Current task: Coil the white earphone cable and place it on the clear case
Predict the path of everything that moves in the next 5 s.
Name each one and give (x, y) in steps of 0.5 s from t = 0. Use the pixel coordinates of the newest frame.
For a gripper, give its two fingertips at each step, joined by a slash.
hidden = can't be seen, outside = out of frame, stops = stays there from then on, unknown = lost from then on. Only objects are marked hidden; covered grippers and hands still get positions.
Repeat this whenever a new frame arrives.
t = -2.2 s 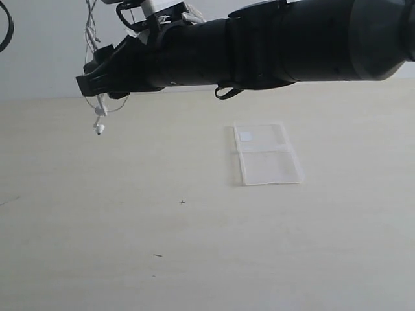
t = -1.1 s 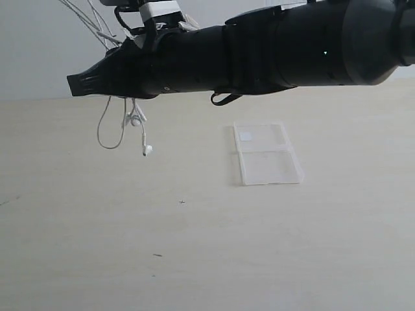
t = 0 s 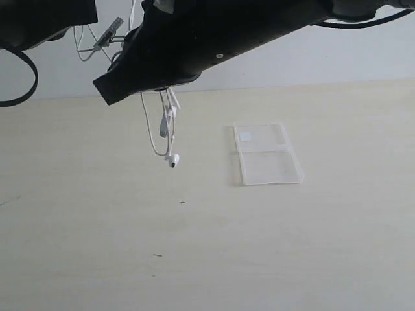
white earphone cable: (141, 87) (194, 88) (249, 95) (295, 125) (336, 167) (308, 151) (273, 109) (271, 113) (272, 143) (271, 149) (263, 142)
robot's left gripper: (92, 0)/(93, 0) outside (98, 27)/(139, 28) (76, 58)/(77, 58) (84, 107)/(85, 107) (87, 167)/(87, 167) (79, 224)/(80, 224) (66, 221)/(66, 221) (62, 222)/(63, 222) (61, 225)/(61, 225) (58, 228)/(59, 228)
robot's right gripper: (116, 78)/(116, 78) (172, 75)/(173, 75) (244, 73)/(244, 72) (299, 117)/(300, 116) (329, 165)/(330, 164) (295, 157)/(295, 157) (263, 87)/(263, 87) (264, 94)/(264, 94) (271, 136)/(272, 136) (270, 150)/(271, 150) (261, 132)/(261, 132)

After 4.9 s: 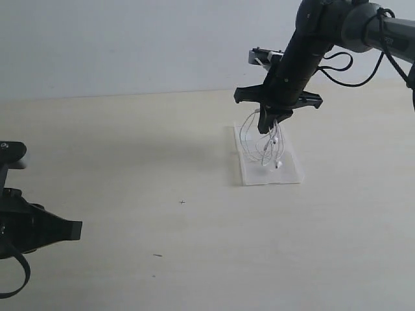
robot's right gripper: (261, 131)/(261, 131) (256, 149)/(265, 149) (246, 123)/(279, 123) (313, 62)/(314, 62) (369, 110)/(370, 110) (372, 95)/(372, 95) outside outside outside outside outside

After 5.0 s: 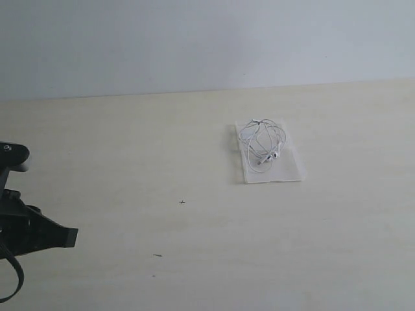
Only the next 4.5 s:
robot's left gripper: (54, 228)/(54, 228) (74, 173)/(75, 173) outside outside outside outside outside outside outside outside

